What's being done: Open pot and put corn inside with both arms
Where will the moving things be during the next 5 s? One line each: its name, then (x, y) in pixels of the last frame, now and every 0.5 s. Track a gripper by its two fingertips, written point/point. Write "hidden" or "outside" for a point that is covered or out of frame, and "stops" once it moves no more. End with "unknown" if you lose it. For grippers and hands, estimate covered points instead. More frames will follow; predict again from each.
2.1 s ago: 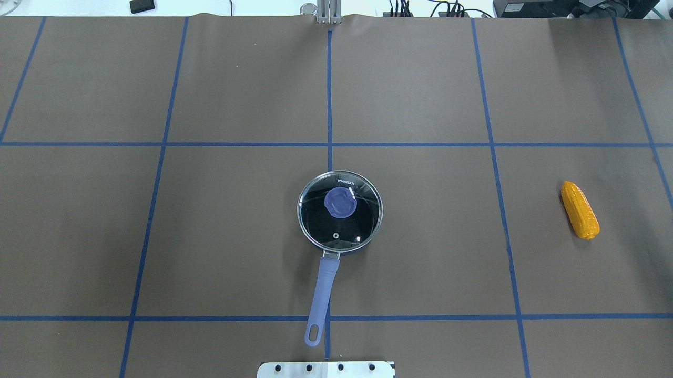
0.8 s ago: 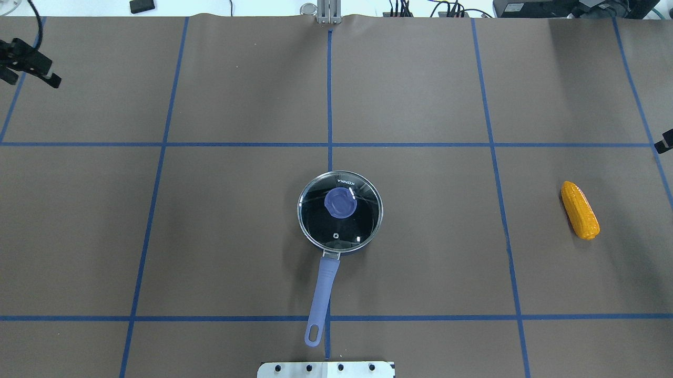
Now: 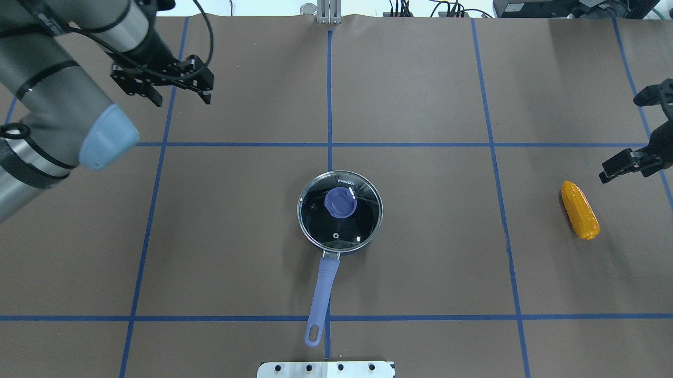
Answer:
yellow corn cob: (579, 210) (579, 210) (579, 210) (579, 210) (576, 210) (566, 202) (541, 177) (520, 164) stops
robot's left gripper: (161, 102)/(206, 100) (218, 129)/(263, 127) (225, 136)/(270, 135) (223, 138)/(268, 137) (221, 139)/(266, 138) (221, 139)/(266, 138) (244, 157)/(290, 158) (292, 187)/(338, 193) (311, 191)/(356, 198) (319, 193)/(362, 199) (322, 201)/(363, 206)
robot's right gripper: (603, 178)/(642, 171) (586, 199)/(623, 189) (573, 217)/(607, 205) (570, 223)/(600, 213) (568, 224)/(587, 216) (562, 216)/(576, 211) (534, 187)/(549, 181) (509, 174)/(524, 169) stops

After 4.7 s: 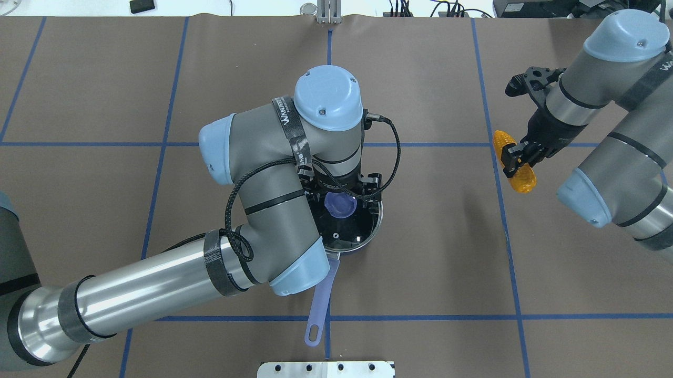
glass lid with blue knob: (340, 211) (342, 210) (322, 191) (299, 169) (261, 152) (202, 140) (146, 134) (115, 156) (107, 177) (111, 184) (111, 184)
yellow corn cob: (515, 162) (516, 163) (472, 173) (423, 184) (383, 197) (357, 213) (338, 221) (345, 210) stops
robot's left gripper: (320, 196)/(363, 202) (325, 203)/(361, 208) (329, 202)/(359, 207) (309, 172)/(340, 177) (240, 133)/(269, 140) (185, 117)/(212, 127) (111, 128)/(135, 140) (89, 157)/(111, 168) (86, 168)/(108, 179) (50, 140)/(82, 154) outside
robot's right gripper: (507, 173)/(522, 169) (508, 174)/(523, 169) (495, 172)/(510, 167) (428, 188)/(443, 183) (366, 210)/(380, 204) (332, 224)/(353, 215) (335, 188)/(373, 175) (402, 114)/(443, 111) (478, 77)/(521, 75) (532, 79)/(576, 77) (594, 108)/(639, 104)

